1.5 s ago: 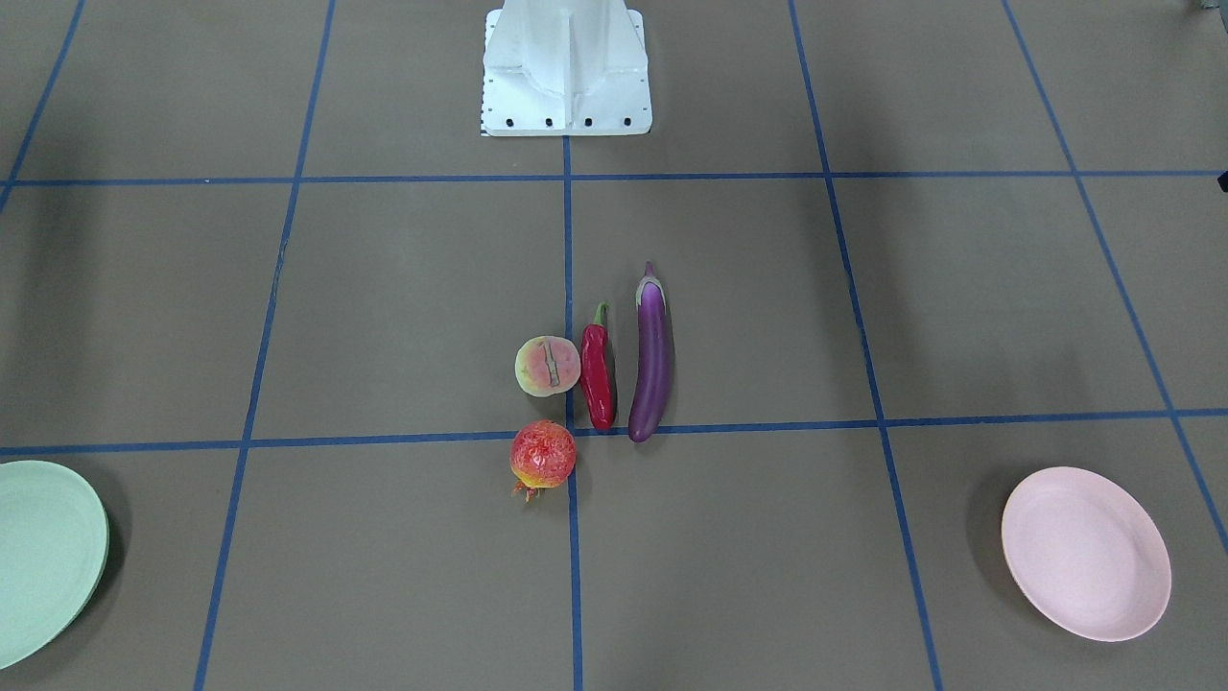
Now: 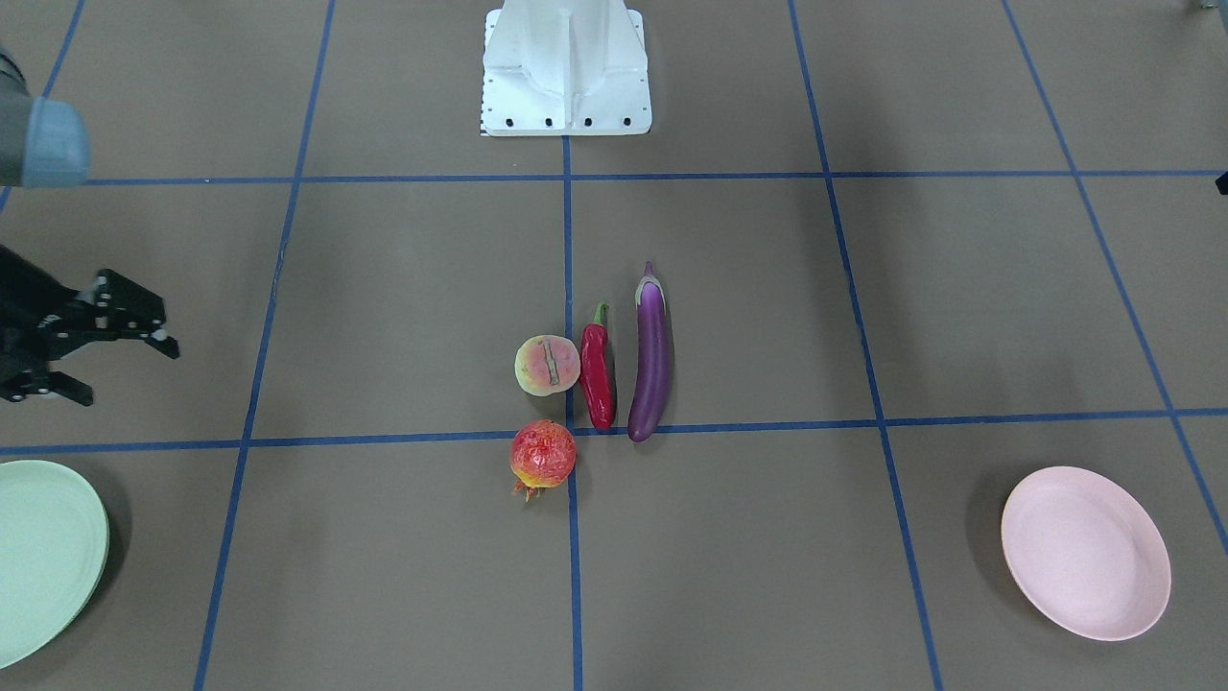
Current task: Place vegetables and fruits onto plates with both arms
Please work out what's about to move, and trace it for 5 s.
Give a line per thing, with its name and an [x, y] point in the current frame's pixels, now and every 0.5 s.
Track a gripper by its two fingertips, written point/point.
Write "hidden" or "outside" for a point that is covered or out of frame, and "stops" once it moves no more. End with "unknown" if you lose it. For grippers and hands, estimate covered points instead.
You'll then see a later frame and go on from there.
red pomegranate: [543, 457] [543, 457] [543, 457] [543, 457] [543, 457] [458, 486] [291, 542] [169, 583] hidden [15, 493] [17, 493]
robot's right gripper: [183, 356]/[103, 398] [421, 415]/[342, 440] [542, 441]/[466, 458] [576, 443]/[501, 458] [583, 439]/[511, 453] [568, 449]/[511, 461] [465, 503]/[399, 525] [120, 550]/[40, 589] outside outside [193, 460]/[106, 493]

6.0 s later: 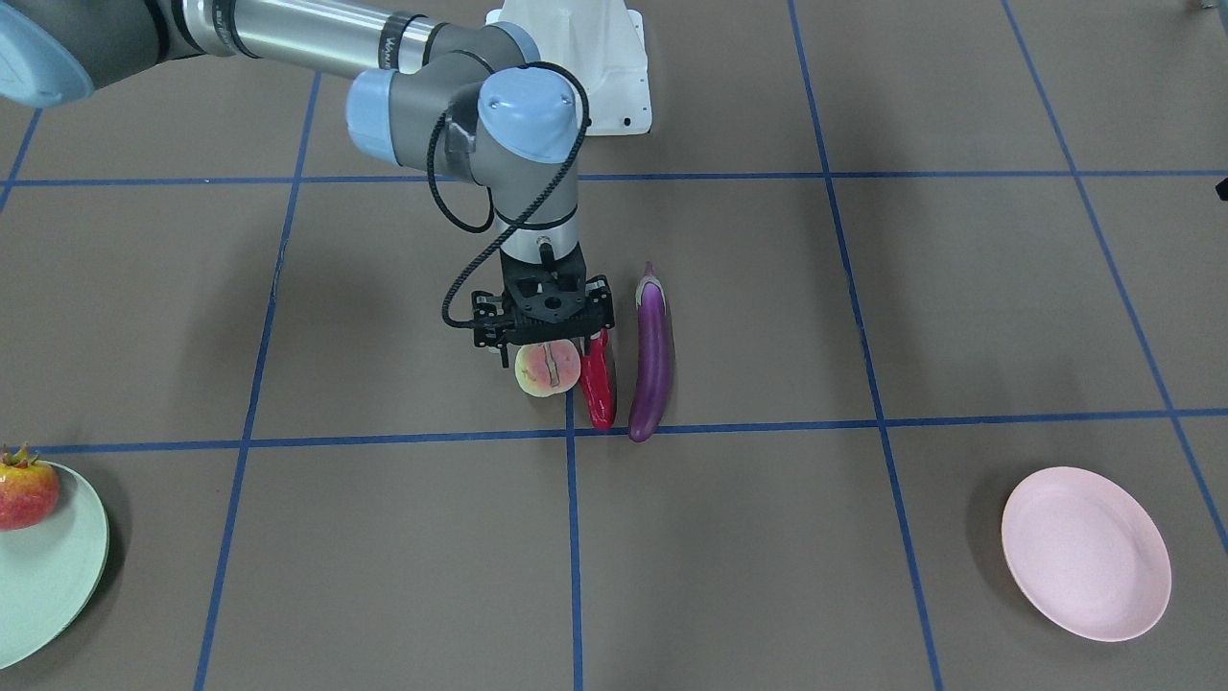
pink-yellow peach: [547, 365] [547, 365] [536, 374] [515, 393] [427, 434] [149, 541] [64, 579] [40, 596] [19, 610] stops
robot's left gripper: outside/[1218, 198] outside/[1218, 198] outside/[1218, 198] outside/[1218, 198] outside/[1217, 198] outside/[1218, 200] outside/[1218, 201] outside outside [1220, 317]/[1137, 292] [958, 359]/[880, 346]
robot's right gripper: [581, 352]/[507, 364] [582, 356]/[512, 367] [579, 358]/[512, 370] [579, 363]/[516, 375] [491, 423]/[424, 441] [201, 529]/[121, 560] [18, 557]/outside outside outside outside outside

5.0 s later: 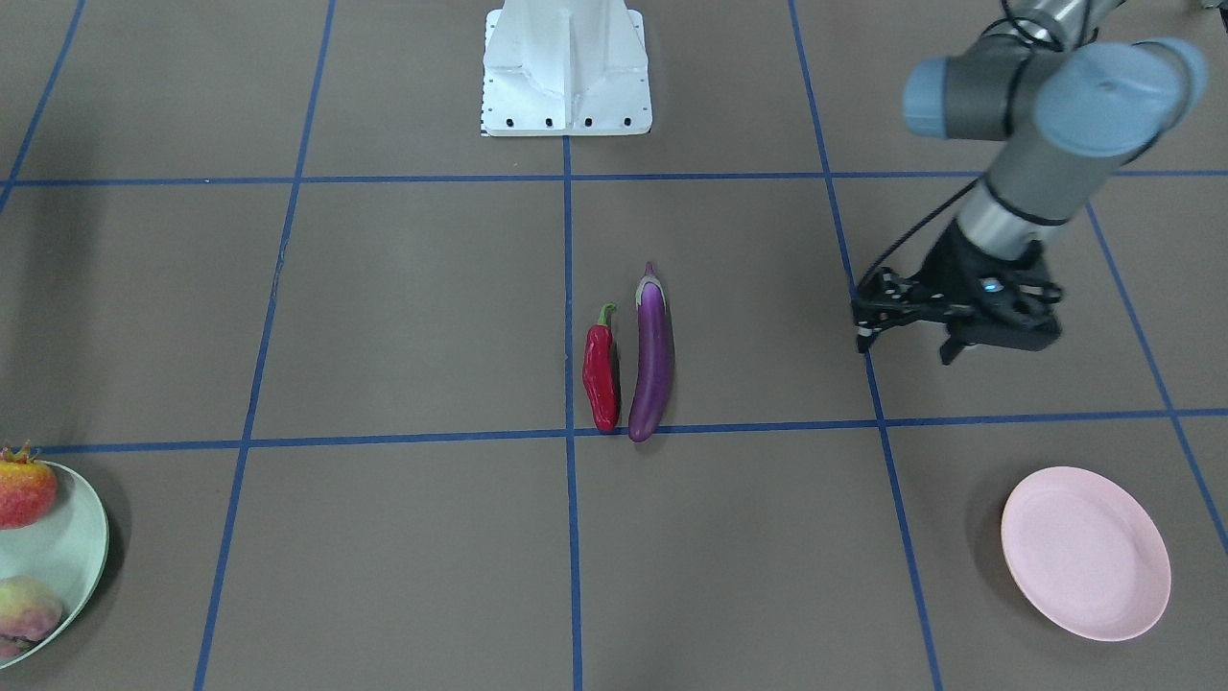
purple eggplant: [650, 357] [650, 357] [650, 357] [650, 357] [661, 366] [702, 393] [869, 476] [992, 521] [1115, 566] [1128, 563] [1127, 561]
robot's left gripper: [935, 361]/[858, 350] [753, 364]/[683, 362] [695, 355]/[631, 354] [675, 352]/[634, 352] [670, 352]/[633, 352] [704, 383]/[678, 382] [944, 488]/[912, 482] [1147, 556]/[1113, 546] [1165, 556]/[1091, 537] [1058, 514]/[974, 501] [750, 411]/[674, 414]

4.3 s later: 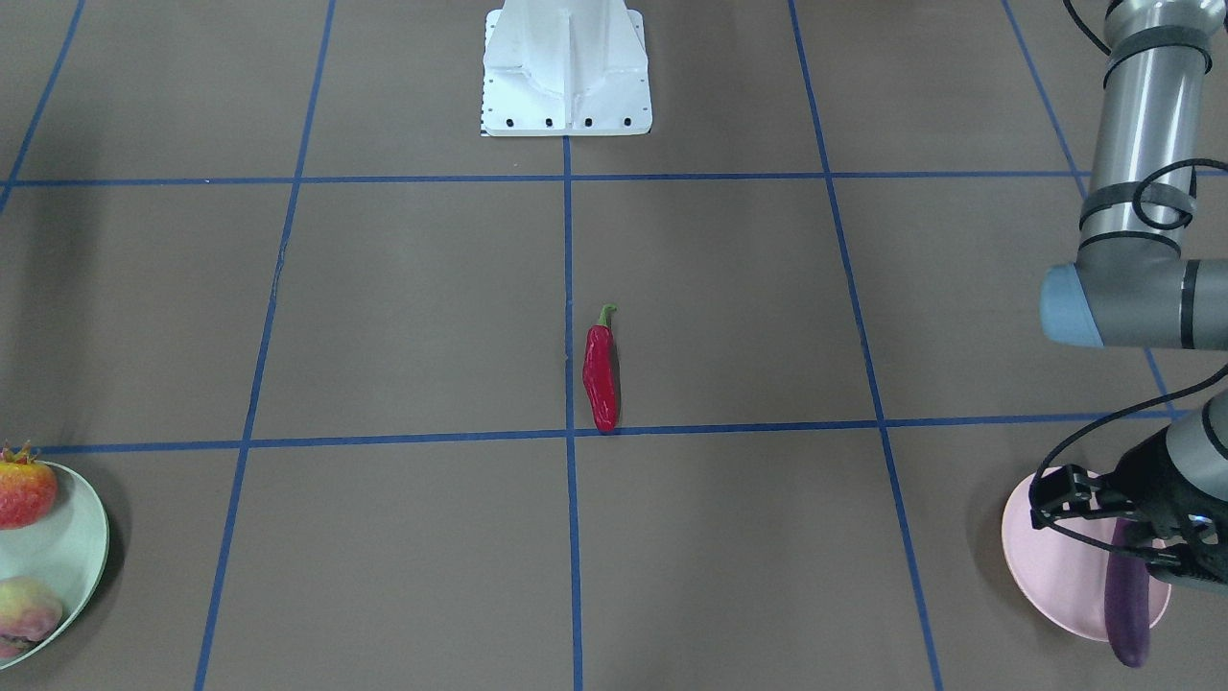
red chili pepper: [601, 372] [601, 372] [601, 372] [601, 372] [604, 379] [611, 389] [732, 430] [888, 481] [1044, 532] [1075, 544] [1068, 545]
robot's left gripper: [1124, 541]/[1038, 523] [878, 452]/[800, 447] [640, 369]/[568, 377] [607, 349]/[541, 359] [620, 357]/[564, 367] [608, 373]/[584, 376] [748, 447]/[721, 446] [1037, 526]/[1007, 517] [1159, 541]/[1118, 527] [1196, 540]/[1097, 515] outside/[1166, 461]

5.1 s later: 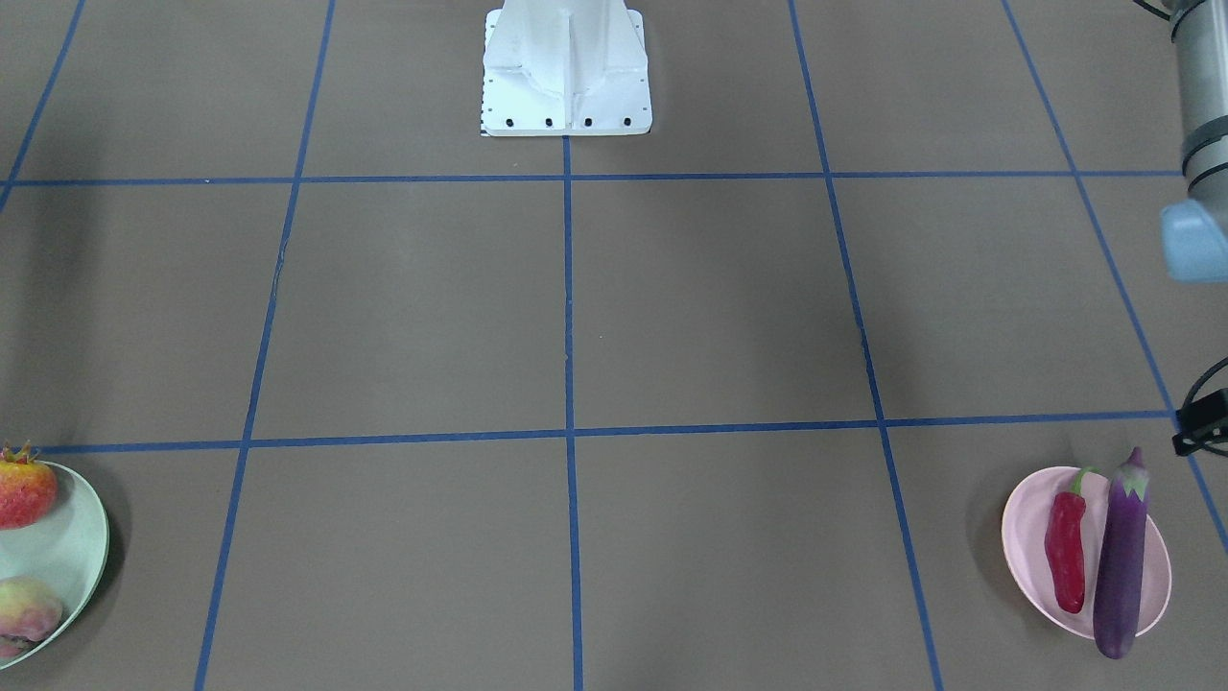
robot's left gripper: outside/[1177, 448] outside outside outside outside outside stops

